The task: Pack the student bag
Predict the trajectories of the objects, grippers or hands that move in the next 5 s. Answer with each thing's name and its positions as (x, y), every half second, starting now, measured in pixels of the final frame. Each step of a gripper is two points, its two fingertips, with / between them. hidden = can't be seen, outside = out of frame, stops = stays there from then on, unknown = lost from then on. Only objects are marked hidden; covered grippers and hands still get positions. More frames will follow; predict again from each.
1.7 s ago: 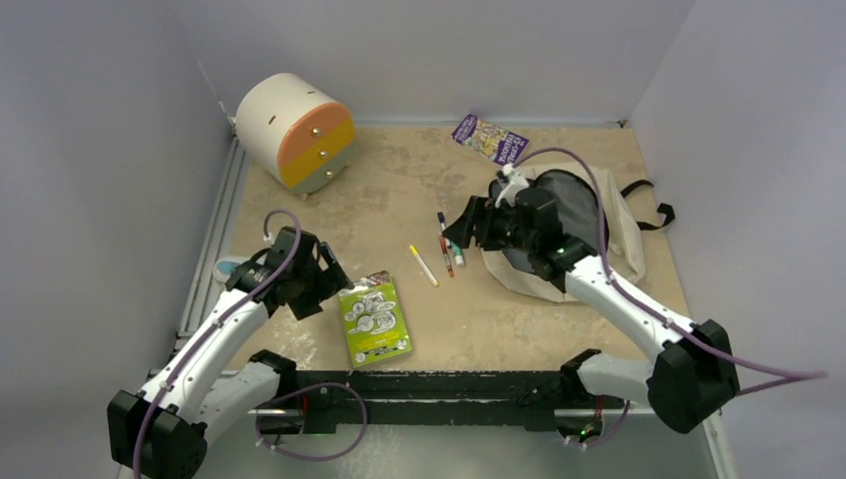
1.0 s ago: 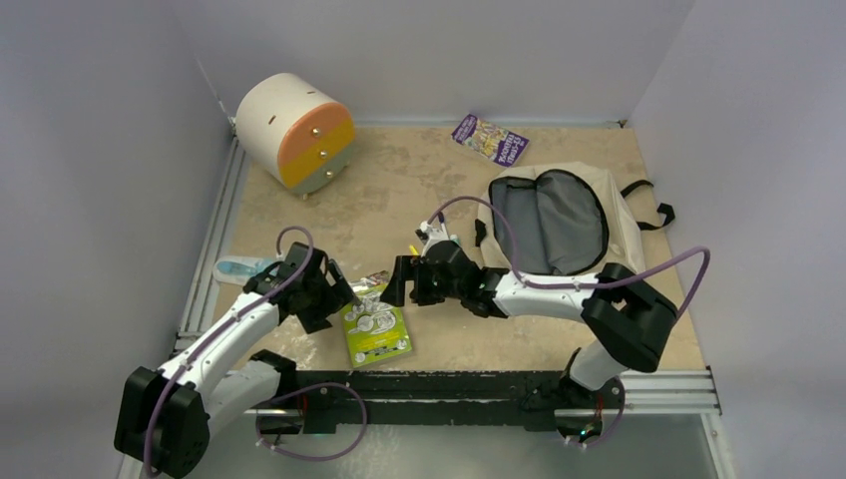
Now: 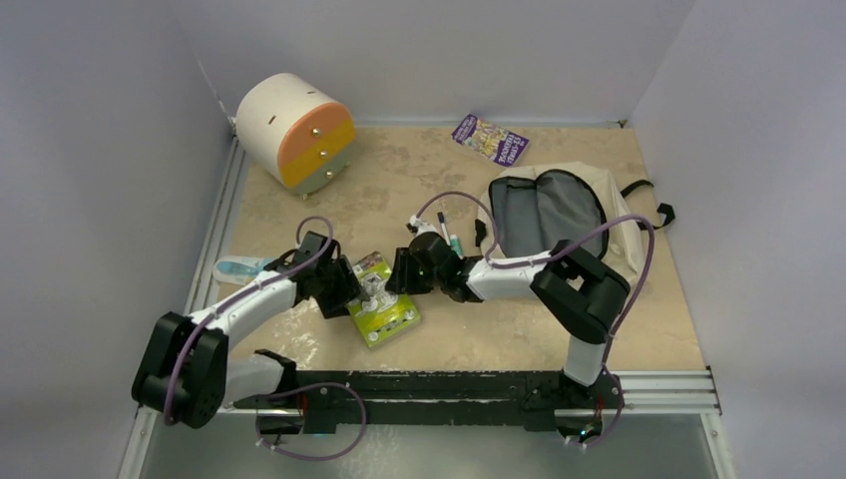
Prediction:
green book: (381, 300) (386, 282) (386, 273) (384, 273) (389, 279) (394, 285) (396, 286) (396, 283) (395, 267) (401, 249) (407, 230)
robot's left gripper: (350, 310)/(368, 298) (357, 276)/(375, 267) (358, 288)/(375, 280) (358, 291)/(372, 284) (356, 292)/(379, 279) (358, 301)/(381, 286) (370, 296)/(388, 281) (378, 287)/(382, 284) (373, 262)/(379, 258) (371, 244)/(378, 244) (389, 227)/(393, 232)
robot's right gripper: (387, 286)/(399, 285) (400, 268)/(418, 267) (392, 278)/(413, 276) (402, 272)/(403, 272) (410, 278)/(410, 278) (418, 286)/(418, 286) (417, 287)/(418, 287) (418, 287)/(418, 287) (417, 260)/(427, 263) (427, 240)/(444, 237) (441, 221)/(464, 204)

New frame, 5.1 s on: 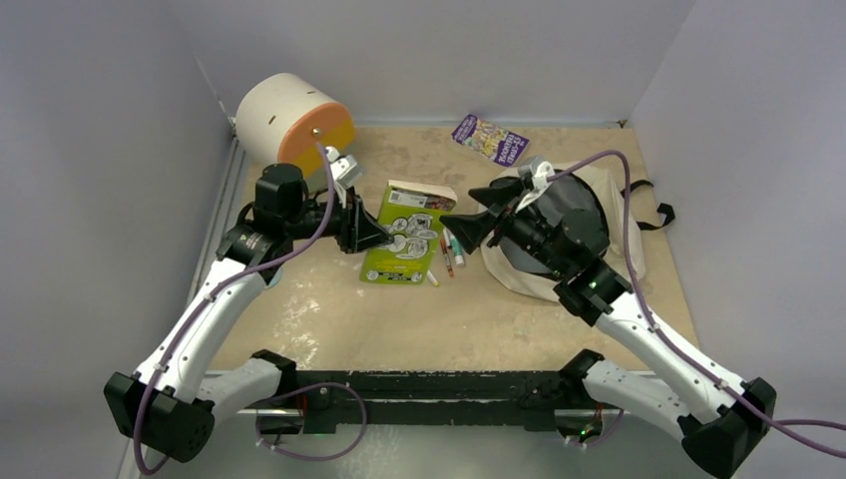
green book: (408, 233) (411, 245) (417, 268) (417, 269) (421, 273) (427, 271) (430, 260) (425, 248) (428, 248) (427, 246) (420, 244)
robot's left gripper: (390, 231)/(393, 236) (406, 246)/(409, 253) (408, 259)/(411, 267) (411, 263)/(412, 271) (410, 262)/(412, 271) (403, 240)/(408, 275) (390, 227)/(401, 266) (403, 234)/(408, 270) (413, 243)/(412, 266) (415, 247)/(415, 257) (417, 233)/(419, 240)
robot's right gripper: (442, 214)/(468, 190) (421, 228)/(437, 188) (423, 255)/(429, 216) (422, 260)/(424, 237) (422, 262)/(422, 254) (437, 252)/(437, 242) (444, 251)/(442, 241) (449, 235)/(448, 225) (456, 236)/(454, 226) (456, 232)/(455, 222) (456, 196)/(469, 181)

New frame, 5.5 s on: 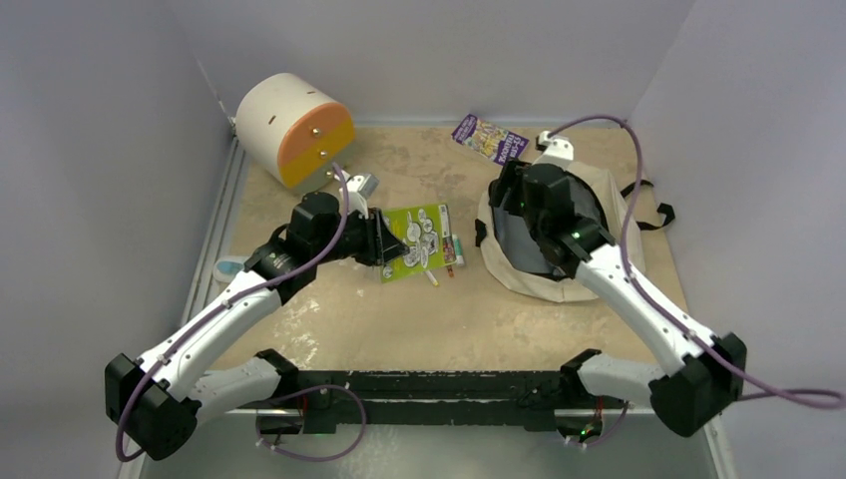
green book: (412, 242) (412, 248) (408, 251) (407, 252) (416, 245) (440, 227) (468, 208) (488, 203) (508, 210) (527, 211) (535, 217)
beige backpack with grey lining: (562, 232) (562, 232) (562, 232) (566, 232) (565, 230) (552, 226) (544, 222) (539, 220) (535, 219) stops
teal and white glue stick: (457, 250) (457, 250) (457, 250) (457, 250) (457, 250) (456, 250) (454, 251) (451, 253) (446, 256) (441, 258) (439, 258)
robot's left gripper: (402, 246)/(408, 248) (401, 251)/(408, 253) (398, 254)/(404, 256) (397, 256)/(403, 258) (405, 249)/(411, 251) (431, 222)/(437, 222) (460, 207)/(465, 206) (481, 209)/(486, 208) (499, 217)/(505, 215) (526, 218)/(531, 215) (542, 219)/(546, 217)
robot's right gripper: (496, 184)/(526, 189) (514, 205)/(548, 207) (531, 215)/(564, 212) (553, 216)/(580, 213) (560, 209)/(560, 209) (546, 196)/(546, 196) (541, 194)/(541, 194) (540, 190)/(540, 190) (536, 185)/(536, 185) stops

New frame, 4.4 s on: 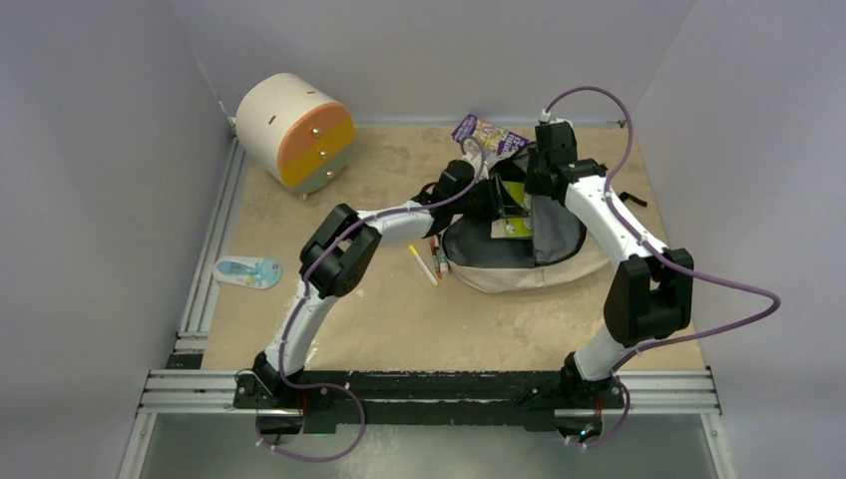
green book: (525, 210) (535, 217) (535, 222) (533, 229) stops
purple book: (490, 139) (490, 139) (490, 139) (490, 139) (490, 139) (490, 139) (490, 139) (490, 139) (490, 139) (488, 139) (458, 145)
robot's left gripper: (522, 216)/(527, 214) (542, 219)/(546, 217) (527, 221)/(544, 216) (484, 192)/(505, 188) (442, 173)/(465, 174) (384, 183)/(409, 181) (380, 193)/(405, 194) stops
robot's right gripper: (533, 185)/(533, 185) (530, 186)/(530, 186) (531, 188)/(531, 188) (535, 196)/(536, 196) (535, 198)/(549, 200) (496, 183)/(520, 185) (501, 130)/(528, 138) (507, 130)/(532, 137) (507, 139)/(531, 143) (502, 138)/(524, 138) (475, 142)/(493, 135)

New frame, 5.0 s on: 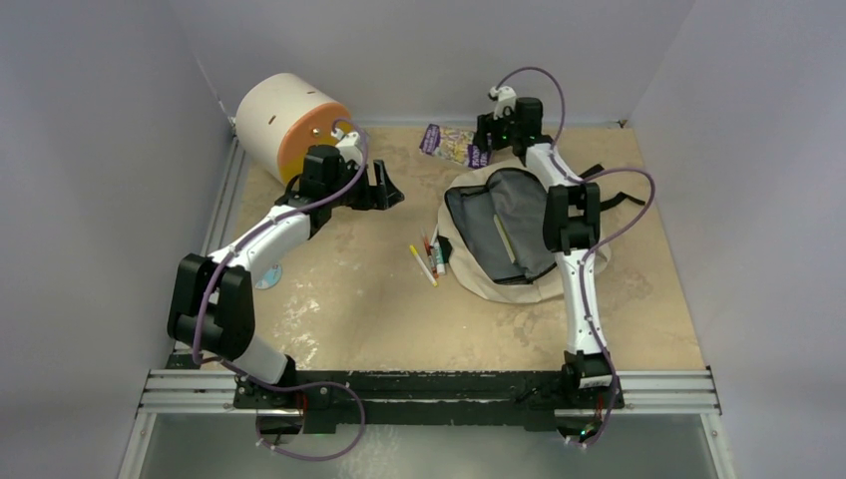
purple book: (456, 146) (448, 148) (448, 148) (448, 148) (448, 148) (446, 149) (436, 156) (423, 165) (398, 184) (378, 205) (370, 228)
robot's left gripper: (379, 195)/(402, 196) (367, 194)/(393, 194) (364, 192)/(390, 192) (363, 193)/(389, 192) (363, 193)/(389, 192) (363, 193)/(389, 192) (362, 193)/(388, 192) (362, 193)/(388, 192) (351, 194)/(379, 192) (324, 218)/(353, 211) (314, 245)/(344, 233)
robot's right gripper: (472, 143)/(490, 135) (430, 168)/(444, 151) (432, 155)/(450, 142) (473, 100)/(497, 105) (469, 132)/(490, 141) (466, 133)/(486, 139) (465, 141)/(477, 142) (445, 151)/(454, 148) (412, 174)/(418, 168) (393, 198)/(397, 190) (387, 229)/(393, 221)

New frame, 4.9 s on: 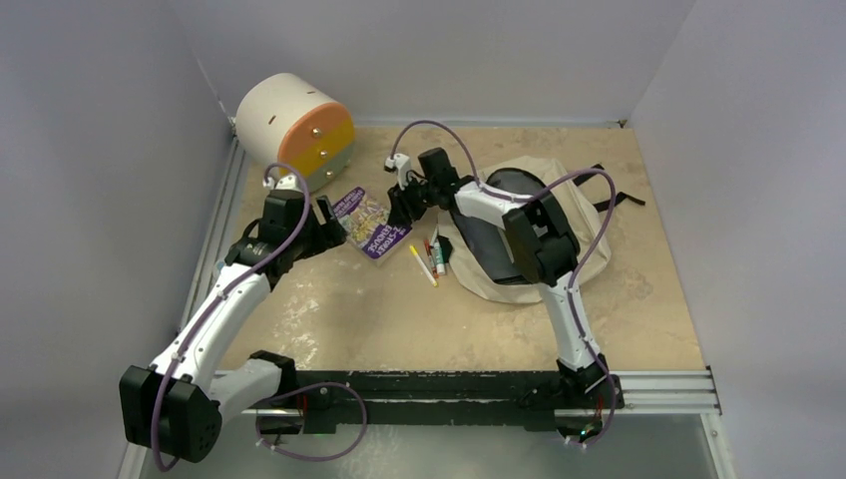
purple book: (370, 224) (370, 253) (357, 265) (354, 268) (354, 269) (354, 269) stops
robot's left gripper: (315, 244)/(344, 232) (313, 251)/(343, 238) (314, 273)/(343, 257) (306, 290)/(332, 267) (322, 311)/(343, 285) (333, 309)/(353, 284) (333, 305)/(354, 279) (323, 286)/(346, 263) (312, 272)/(337, 250) (313, 284)/(339, 260) (320, 281)/(347, 259)
robot's right gripper: (389, 225)/(394, 217) (385, 259)/(396, 252) (371, 286)/(385, 279) (361, 273)/(380, 264) (360, 229)/(383, 218) (353, 238)/(371, 224) (368, 249)/(384, 237) (384, 264)/(400, 253) (379, 262)/(400, 251) (371, 243)/(392, 233) (379, 239)/(385, 237)

